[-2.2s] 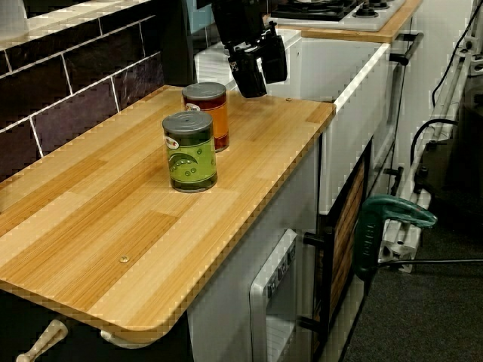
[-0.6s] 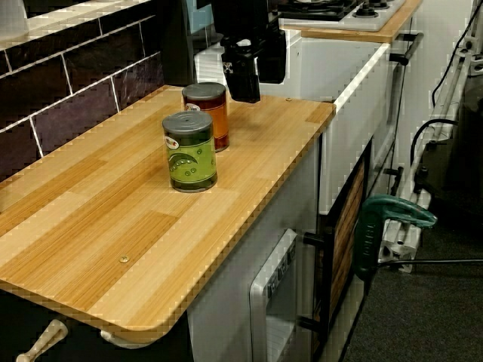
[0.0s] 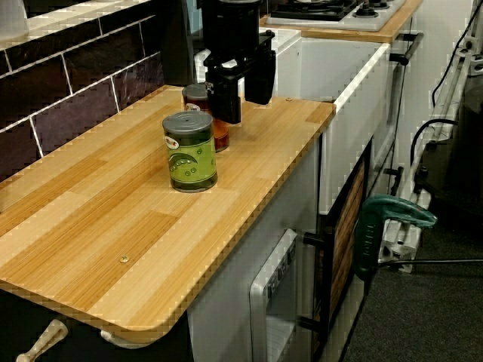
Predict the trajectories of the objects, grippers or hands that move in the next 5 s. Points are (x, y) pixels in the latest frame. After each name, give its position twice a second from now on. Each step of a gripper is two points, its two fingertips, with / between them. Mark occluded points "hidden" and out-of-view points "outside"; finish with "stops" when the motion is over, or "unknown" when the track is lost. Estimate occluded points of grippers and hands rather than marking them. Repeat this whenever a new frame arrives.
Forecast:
green can of peas: (190, 152) (190, 152) (190, 152) (190, 152) (190, 152) (190, 152) (190, 152) (186, 154) (166, 167) (146, 180) (125, 192)
orange can: (206, 118) (203, 115) (195, 106) (188, 97) (183, 92) stops
black robot gripper: (229, 121)/(257, 102) (219, 139)/(247, 119) (207, 129)/(234, 108) (195, 120)/(222, 98) (194, 109)/(222, 89) (208, 110)/(235, 90) (219, 119)/(244, 97) (223, 128)/(247, 104) (198, 137)/(224, 112) (173, 147)/(201, 120) (148, 156)/(177, 128)

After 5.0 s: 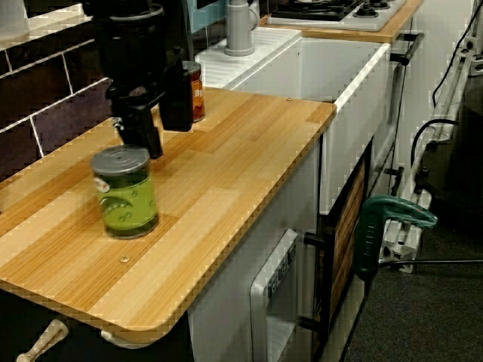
green can of peas: (125, 192) (119, 196) (112, 200) (107, 204) (107, 204) (107, 204) (107, 204) (107, 204) (107, 204) (111, 200) (126, 184)
black robot gripper: (148, 156)/(177, 128) (139, 146)/(168, 116) (130, 137)/(158, 105) (116, 131)/(145, 96) (83, 140)/(113, 101) (58, 168)/(91, 125) (39, 210)/(76, 162) (20, 251)/(61, 199) (17, 273)/(61, 220) (37, 261)/(83, 214) (61, 241)/(101, 196)

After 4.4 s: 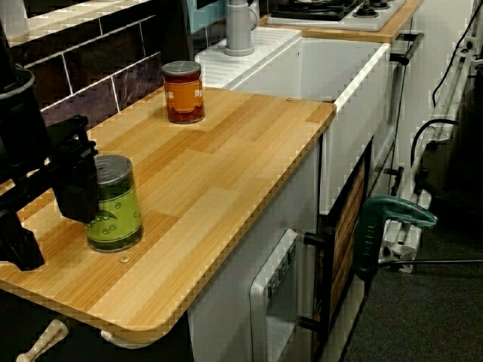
green can of peas: (108, 204) (123, 187) (139, 170) (150, 163) (161, 156) (170, 150) (170, 150) (166, 147) (159, 141) (153, 136) (152, 135)
black robot gripper: (32, 265)/(79, 217) (56, 245)/(98, 199) (81, 225)/(116, 182) (99, 211)/(134, 170) (117, 197)/(151, 158) (140, 185)/(174, 148) (183, 182)/(220, 149) (194, 172)/(230, 142) (184, 157)/(218, 130) (178, 146)/(210, 121) (184, 147)/(217, 121)

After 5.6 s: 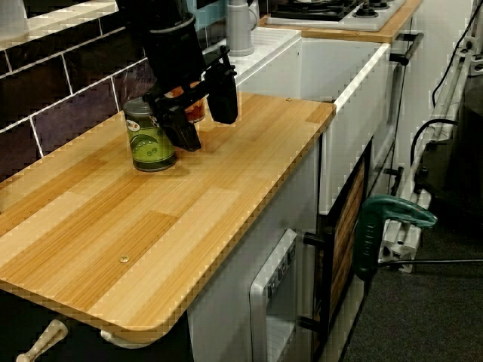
black robot gripper: (191, 148)/(225, 121) (199, 136)/(234, 112) (212, 124)/(247, 103) (217, 110)/(251, 90) (212, 94)/(244, 75) (205, 81)/(235, 63) (189, 80)/(217, 64) (172, 80)/(199, 64) (155, 79)/(181, 64) (142, 84)/(168, 70) (128, 88)/(155, 75)

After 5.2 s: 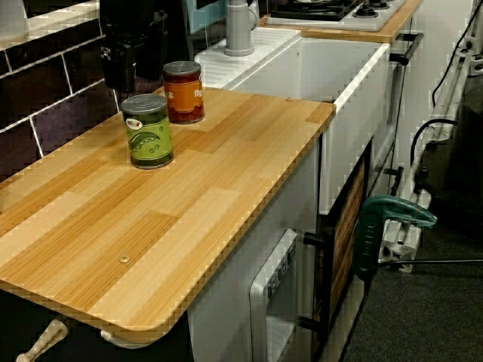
orange can: (183, 92) (195, 87) (207, 82) (220, 77) (232, 72) (242, 68) hidden hidden hidden hidden hidden
black robot gripper: (122, 90)/(149, 78) (145, 93)/(171, 78) (168, 95)/(192, 78) (189, 92)/(212, 73) (209, 85)/(233, 66) (227, 78)/(251, 58) (225, 74)/(249, 55) (201, 79)/(226, 59) (178, 83)/(202, 63) (153, 84)/(178, 65) (127, 85)/(154, 66)

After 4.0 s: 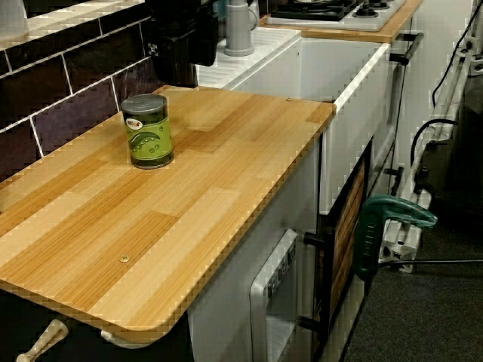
green can of peas: (148, 131) (148, 131) (148, 131) (148, 131) (148, 131) (148, 131) (157, 131) (169, 130) (182, 130) (195, 130) (201, 129)
black robot gripper: (178, 83)/(202, 63) (153, 84)/(178, 65) (127, 85)/(154, 66) (107, 88)/(135, 69) (103, 100)/(132, 81) (100, 112)/(129, 93) (115, 123)/(143, 101) (134, 130)/(161, 106) (153, 123)/(180, 100) (171, 116)/(198, 93) (192, 115)/(219, 88)

